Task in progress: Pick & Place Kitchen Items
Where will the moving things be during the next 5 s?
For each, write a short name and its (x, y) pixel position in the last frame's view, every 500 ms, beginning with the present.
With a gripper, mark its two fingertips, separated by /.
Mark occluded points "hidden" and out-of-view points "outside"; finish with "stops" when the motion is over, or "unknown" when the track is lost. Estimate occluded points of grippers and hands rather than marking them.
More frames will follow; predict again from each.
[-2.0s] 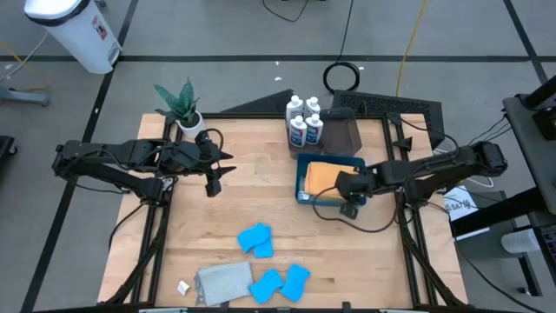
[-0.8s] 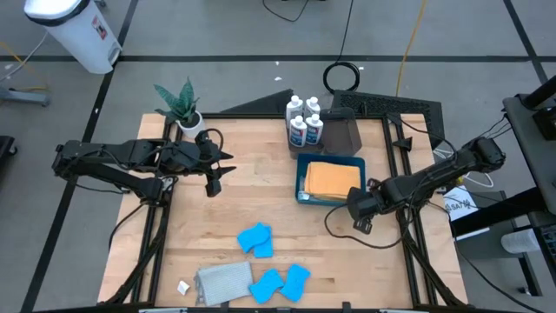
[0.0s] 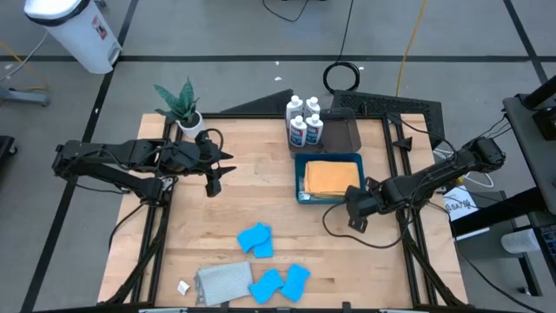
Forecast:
gray cloth: (224, 283) (224, 283) (224, 283) (224, 283) (224, 283) (224, 283) (224, 283) (212, 266) (209, 257) (209, 251) (213, 238)
blue sponge: (267, 285) (267, 285) (267, 285) (267, 285) (267, 285) (267, 285) (267, 285) (253, 271) (249, 267) (248, 266) (248, 258)
robot's left gripper: (234, 156)/(237, 166) (234, 156)/(237, 166) (234, 156)/(237, 166) (236, 155)/(239, 165) (233, 240)/(227, 249) (222, 276)/(221, 276) (223, 276)/(223, 276) (209, 247)/(209, 247) (215, 231)/(215, 232) (216, 252)/(216, 252) (216, 238)/(216, 238)
robot's right gripper: (353, 207)/(353, 207) (330, 213)/(330, 213) (321, 214)/(321, 214) (316, 214)/(316, 214) stops

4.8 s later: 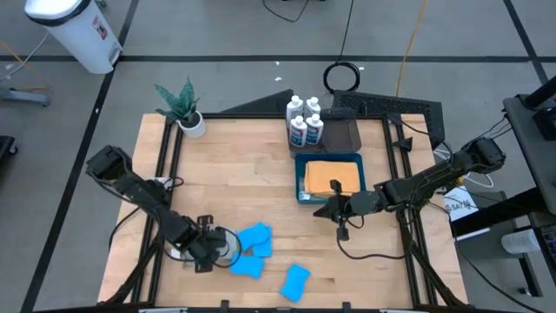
gray cloth: (208, 248) (221, 223) (219, 215) (219, 213) (219, 213) (219, 213) (219, 212) (219, 212) (219, 212) (214, 214) (205, 217)
blue sponge: (254, 237) (270, 225) stops
blue sponge: (262, 242) (274, 237) stops
blue sponge: (247, 265) (250, 248) (247, 240) (246, 238) (247, 238) (251, 245) (255, 250) stops
robot's left gripper: (211, 242)/(211, 242) (224, 221)/(224, 221) (225, 213)/(225, 214) (227, 210)/(227, 211) (237, 219)/(237, 219) (242, 239)/(242, 239) (242, 218)/(243, 222) (237, 201)/(244, 211) (237, 199)/(247, 208) (230, 200)/(240, 208) (216, 204)/(225, 211)

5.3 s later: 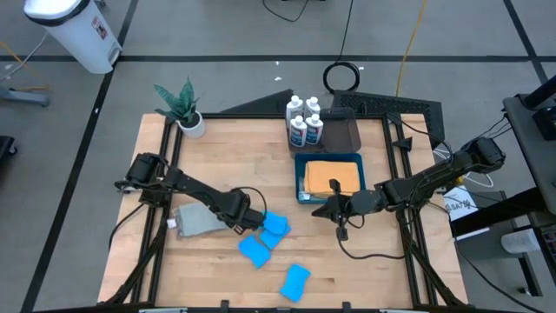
gray cloth: (203, 218) (210, 216) (217, 214) (224, 211) (241, 221) (245, 225) (244, 226) (245, 228) (249, 230) (265, 224) (298, 197)
robot's left gripper: (216, 209)/(223, 216) (217, 215)/(220, 217) (229, 210)/(229, 210) (239, 209)/(239, 210) (244, 213)/(244, 213) (244, 216)/(244, 216) (241, 221)/(241, 221) (244, 223)/(244, 224) (244, 224)/(244, 227) (244, 215)/(243, 220) (234, 188)/(234, 193)
robot's right gripper: (312, 214)/(312, 214) (312, 214)/(312, 214) (311, 214)/(311, 214) (302, 208)/(302, 207) (280, 211)/(280, 194) (252, 217)/(249, 198) (255, 223)/(251, 207) (255, 224)/(253, 216) (256, 221)/(256, 221) (263, 219)/(262, 219) (305, 184)/(305, 184)

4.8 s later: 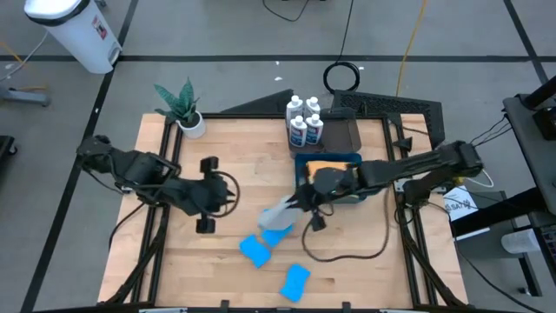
gray cloth: (280, 215) (325, 169) (331, 161) (311, 178) (324, 177) (343, 179) (350, 177) (348, 178) (346, 180) (344, 180) (341, 180)
robot's left gripper: (236, 195)/(236, 200) (236, 186)/(236, 191) (236, 185)/(236, 190) (236, 185)/(236, 190) (236, 184)/(236, 189) (237, 182)/(238, 187) (244, 180)/(245, 185) stops
robot's right gripper: (285, 204)/(285, 204) (336, 154)/(336, 154) (363, 144)/(363, 144) (323, 166)/(323, 166) (339, 169)/(339, 169) (359, 166)/(359, 166) (366, 171)/(366, 171) (331, 204)/(331, 204) (340, 165)/(340, 165) (372, 180)/(372, 180) (363, 169)/(363, 169)

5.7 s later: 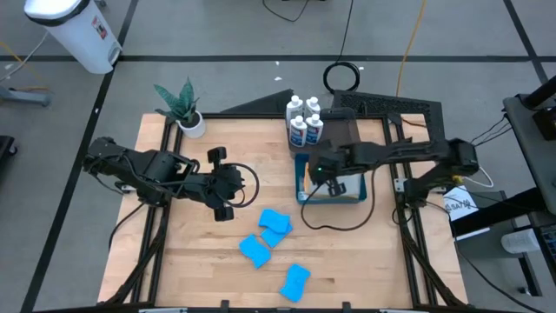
blue sponge: (276, 232) (276, 232) (276, 232) (276, 232) (276, 232) (276, 232) (276, 230) (275, 226) (275, 222) stops
robot's left gripper: (245, 179)/(245, 184) (245, 179)/(245, 184) (245, 179)/(245, 184) (245, 179)/(245, 184) (245, 179)/(246, 184) (250, 199)/(250, 206) (271, 212)/(266, 229) (271, 207)/(270, 220) (267, 212)/(267, 213) (273, 227)/(273, 228) (274, 227)/(274, 227)
robot's right gripper: (318, 168)/(318, 168) (312, 172)/(312, 172) (309, 166)/(309, 157) (328, 171)/(329, 168) (332, 175)/(333, 173) (317, 175)/(319, 163) (315, 197)/(314, 175) (315, 201)/(314, 181) (313, 205)/(312, 185) (302, 227)/(298, 206) (287, 235)/(283, 218)

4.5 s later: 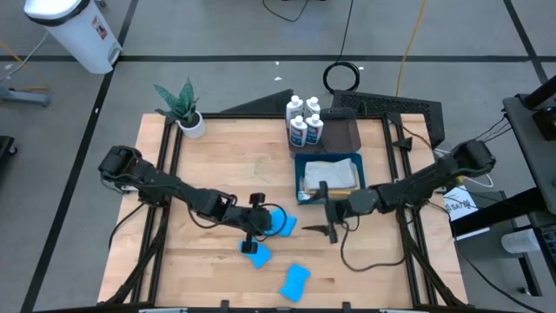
blue sponge: (281, 220) (282, 218) (284, 217) (285, 217) (287, 214) (303, 182) (324, 135) (338, 117) (344, 120) stops
robot's left gripper: (273, 227)/(273, 228) (274, 227)/(274, 227) (274, 226)/(274, 228) (274, 224)/(274, 226) (275, 210)/(274, 222) (246, 186)/(244, 205) (226, 170)/(227, 188) (226, 168)/(228, 186) (227, 166)/(230, 183) (229, 166)/(233, 182) (234, 167)/(237, 182)
robot's right gripper: (302, 227)/(298, 206) (287, 235)/(283, 218) (286, 227)/(286, 225) (295, 217)/(295, 217) (295, 217)/(295, 217) (309, 183)/(309, 183) (333, 137)/(333, 137) (345, 119)/(345, 119) (348, 121)/(351, 120) (328, 132)/(337, 125) (314, 164)/(317, 152)

